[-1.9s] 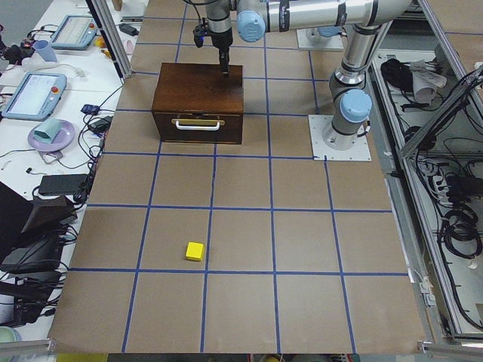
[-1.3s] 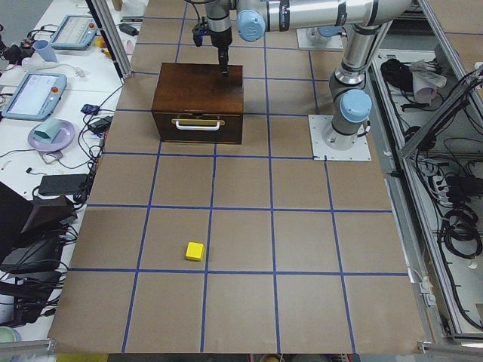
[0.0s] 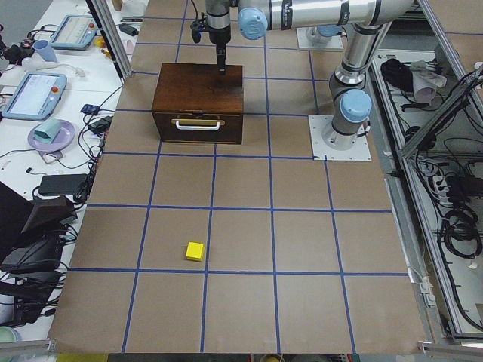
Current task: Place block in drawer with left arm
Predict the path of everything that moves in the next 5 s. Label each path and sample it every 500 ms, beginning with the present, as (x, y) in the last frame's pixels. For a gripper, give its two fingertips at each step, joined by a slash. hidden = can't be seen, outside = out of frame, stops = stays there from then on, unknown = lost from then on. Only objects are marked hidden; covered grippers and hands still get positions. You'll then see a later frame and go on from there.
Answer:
robot's left gripper: (223, 75)/(223, 60) (215, 80)/(215, 65) (199, 103)/(201, 85) (188, 136)/(192, 116) (185, 146)/(189, 125) (187, 148)/(190, 127) stops

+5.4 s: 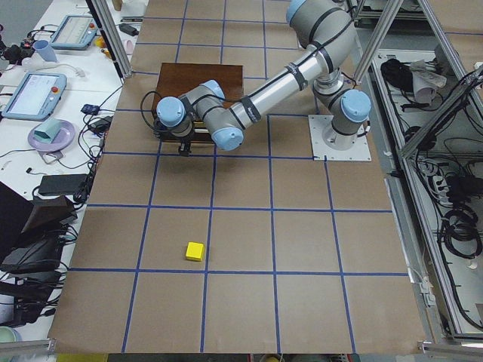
wooden drawer with white handle: (198, 115) (198, 117) (198, 119) (198, 120) (197, 123) (197, 126) (196, 129) (196, 131) (196, 134) (195, 136) (195, 138)
robot's left gripper: (189, 151)/(193, 130) (188, 153)/(192, 132) (186, 155)/(191, 134) (185, 155)/(190, 135) (185, 159)/(191, 138) (184, 164)/(190, 143) (182, 166)/(189, 146) (178, 170)/(186, 150) (176, 173)/(185, 152) (175, 176)/(184, 156) (174, 178)/(184, 158)

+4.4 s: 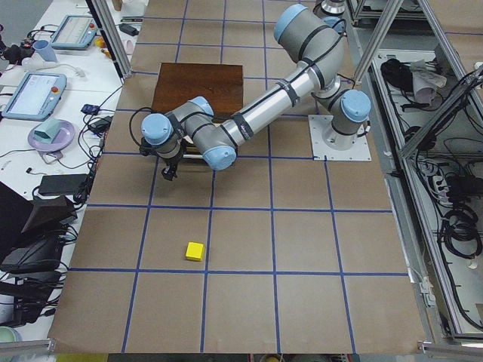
yellow block: (195, 251) (195, 251) (195, 251) (195, 251) (195, 251) (195, 251) (195, 251) (195, 251) (195, 252) (194, 248) (186, 216)
robot's left gripper: (175, 175)/(185, 155) (174, 178)/(184, 158) (177, 178)/(186, 158) (179, 176)/(188, 154) (179, 203)/(186, 179) (182, 234)/(188, 210) (186, 255)/(191, 231) (190, 260)/(194, 236) (195, 262)/(199, 243) (194, 258)/(198, 244) (186, 230)/(190, 216)

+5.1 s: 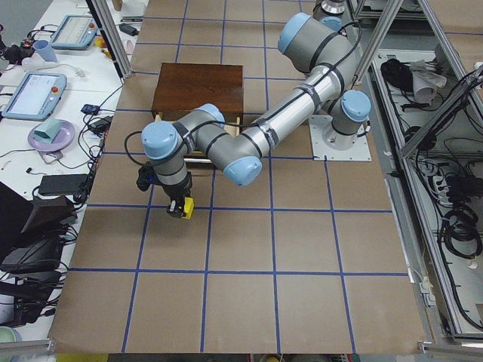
yellow block: (183, 207) (180, 166) (177, 124) (182, 127) (187, 131) (192, 134) stops
robot's left gripper: (183, 216)/(188, 202) (176, 155)/(181, 143) (178, 131)/(181, 119) (189, 137)/(190, 125) (191, 139)/(192, 128) (194, 140)/(194, 128) (190, 140)/(191, 120) (186, 123)/(188, 104) (189, 88)/(193, 72) (203, 75)/(206, 60) (215, 74)/(218, 60)

